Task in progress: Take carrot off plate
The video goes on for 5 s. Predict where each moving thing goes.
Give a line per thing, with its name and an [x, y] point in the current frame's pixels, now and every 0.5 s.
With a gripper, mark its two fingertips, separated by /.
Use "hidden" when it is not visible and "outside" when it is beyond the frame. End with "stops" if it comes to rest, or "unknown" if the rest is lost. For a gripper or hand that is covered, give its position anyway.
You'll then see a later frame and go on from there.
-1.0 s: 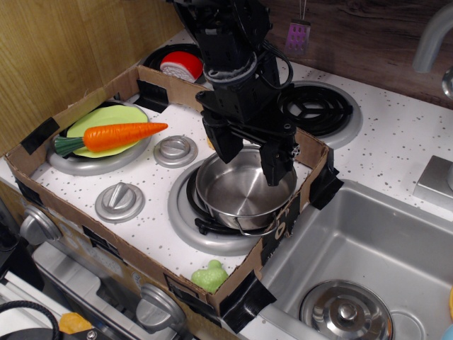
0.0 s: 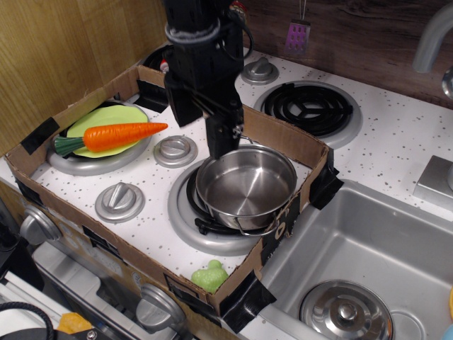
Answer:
orange toy carrot: [111, 137] [111, 137] [111, 137] [111, 135] [111, 134] [114, 131] [126, 117] [152, 94] [196, 109] [233, 142] [233, 168]
black robot gripper: [183, 125]/[219, 157] [137, 111]/[156, 143] [110, 106]/[119, 136] [100, 115]/[109, 141] [91, 125]/[98, 147] [91, 126]/[98, 146] [104, 111]/[111, 131] [130, 89]/[137, 110] [174, 103]/[180, 124] [209, 138]/[219, 161] [209, 170]/[222, 191]

